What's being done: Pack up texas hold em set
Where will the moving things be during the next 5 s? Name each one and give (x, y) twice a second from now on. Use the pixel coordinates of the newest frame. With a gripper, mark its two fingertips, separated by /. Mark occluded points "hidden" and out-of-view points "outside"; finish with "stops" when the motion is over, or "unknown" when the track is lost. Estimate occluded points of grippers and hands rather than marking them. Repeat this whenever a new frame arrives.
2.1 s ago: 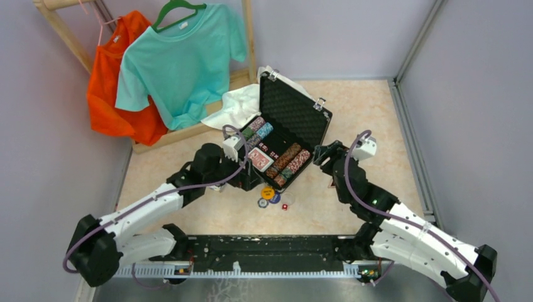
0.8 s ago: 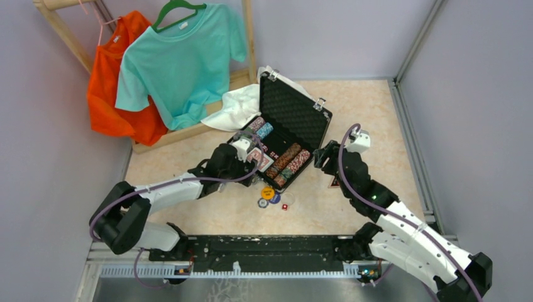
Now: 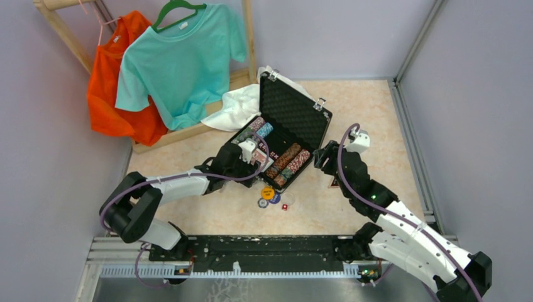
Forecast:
robot's left gripper: (240, 167)/(256, 177) (243, 169)/(257, 178) (247, 170)/(256, 176) (248, 171)/(255, 176) (245, 171)/(253, 175) (242, 163)/(250, 167) (244, 161)/(252, 168) (251, 163)/(257, 173) stops
robot's right gripper: (317, 150)/(330, 154) (317, 150)/(330, 154) (317, 150)/(329, 154) (317, 151)/(329, 154) (316, 151)/(328, 154) (305, 153)/(315, 155) (266, 155)/(274, 153) (255, 164)/(261, 162) (253, 165)/(258, 164) (252, 166)/(254, 166) (253, 166)/(253, 166)

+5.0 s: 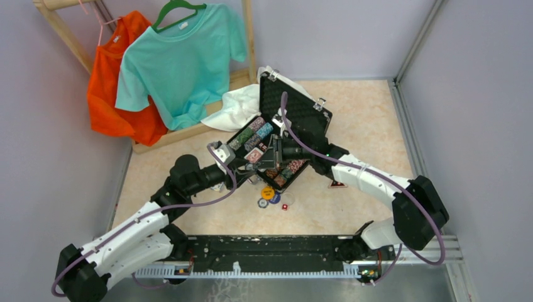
blue and white poker chip: (252, 168) (249, 156) (248, 144) (248, 146) (245, 149) stops
robot's left gripper: (250, 162)/(256, 172) (224, 144)/(243, 155) (193, 144)/(211, 137) (201, 152)/(212, 144) (203, 152)/(213, 145) (205, 152)/(215, 146) stops
robot's right gripper: (253, 166)/(254, 166) (255, 159)/(256, 159) (249, 136)/(250, 136) (250, 137)/(251, 137) (245, 141)/(246, 141) (248, 139)/(248, 138) (252, 136)/(252, 136) (246, 141)/(246, 141) (248, 139)/(248, 139) (251, 138)/(252, 138) (252, 140)/(252, 140)

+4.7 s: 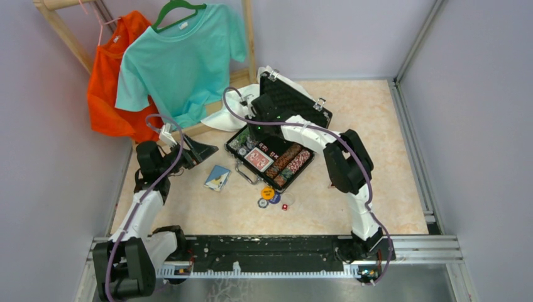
robot's left gripper: (208, 153)/(217, 148) (209, 153)/(217, 148) (210, 153)/(218, 148) (210, 154)/(218, 149) (210, 154)/(218, 149) (210, 154)/(218, 149) (213, 155)/(223, 151) (235, 168)/(252, 171) (228, 169)/(246, 172) stops
robot's right gripper: (251, 138)/(252, 138) (249, 142)/(256, 138) (248, 143)/(248, 143) (238, 148)/(238, 148) (248, 143)/(249, 143) (240, 148)/(240, 148) (252, 148)/(256, 146) (279, 186)/(291, 180) (283, 208)/(294, 205) (282, 205)/(290, 203) (281, 204)/(288, 203)

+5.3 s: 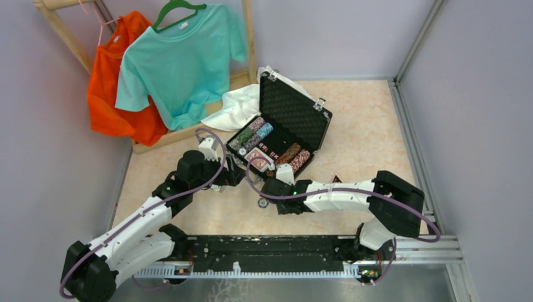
robot's left gripper: (228, 169)/(246, 172) (228, 169)/(246, 172) (226, 169)/(245, 169) (222, 164)/(242, 164) (223, 164)/(242, 164) (223, 164)/(243, 164) (223, 164)/(243, 165) (218, 160)/(239, 160) (206, 162)/(229, 170) (208, 169)/(228, 178) (210, 176)/(227, 184)
robot's right gripper: (282, 206)/(288, 205) (282, 204)/(287, 203) (279, 166)/(284, 165) (266, 148)/(270, 147) (266, 149)/(270, 148) (267, 148)/(271, 147) (265, 150)/(273, 148) (265, 137)/(273, 134) (266, 139)/(278, 135) (271, 147)/(282, 143) (270, 145)/(281, 141)

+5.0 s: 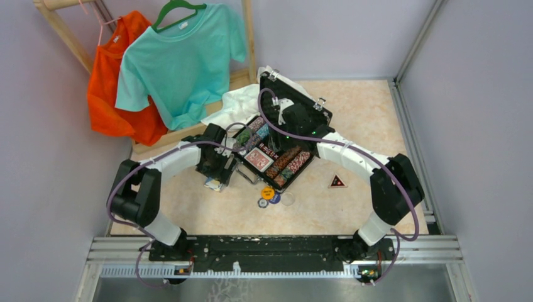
blue card deck: (217, 178) (217, 178) hidden (232, 162) (235, 163) (236, 163) (238, 159) (249, 149) (255, 151) (256, 157) (243, 154)
robot's left gripper: (210, 176)/(228, 184) (211, 178)/(225, 184) (213, 159)/(227, 166) (227, 162)/(237, 175) (232, 163)/(241, 176) (232, 161)/(241, 175) (233, 158)/(243, 172) (239, 147)/(251, 160) (243, 147)/(255, 157) (244, 152)/(255, 162) (229, 151)/(242, 160)
robot's right gripper: (270, 145)/(281, 141) (270, 146)/(280, 142) (262, 149)/(272, 145) (245, 145)/(252, 142) (235, 158)/(242, 154) (237, 160)/(244, 157) (244, 158)/(245, 157) (257, 144)/(259, 144) (266, 142)/(269, 143) (266, 149)/(268, 150) (269, 160)/(269, 160)

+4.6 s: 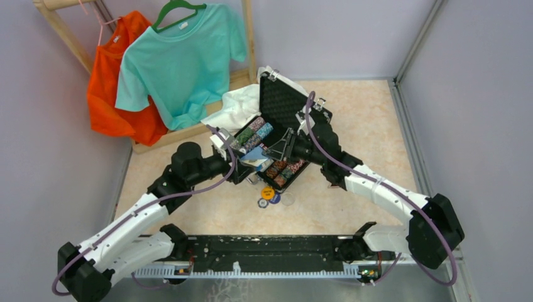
blue card deck: (257, 159) (239, 153) (263, 137) (283, 124) hidden hidden hidden hidden (277, 140) stops
robot's left gripper: (243, 154)/(254, 164) (228, 152)/(242, 160) (240, 152)/(254, 157) (275, 127)/(291, 124) (272, 145)/(286, 138) (270, 141)/(283, 133) (272, 143)/(284, 134) (270, 143)/(289, 132) (241, 137)/(262, 123) (200, 145)/(220, 130) (194, 148)/(215, 134)
robot's right gripper: (265, 152)/(268, 152) (269, 160)/(270, 160) (285, 152)/(287, 153) (296, 158)/(298, 158) (304, 169)/(307, 169) (304, 172)/(307, 172) (303, 175)/(305, 175) (302, 176)/(305, 176) (294, 161)/(294, 161) (277, 126)/(277, 126) (279, 128)/(280, 128)

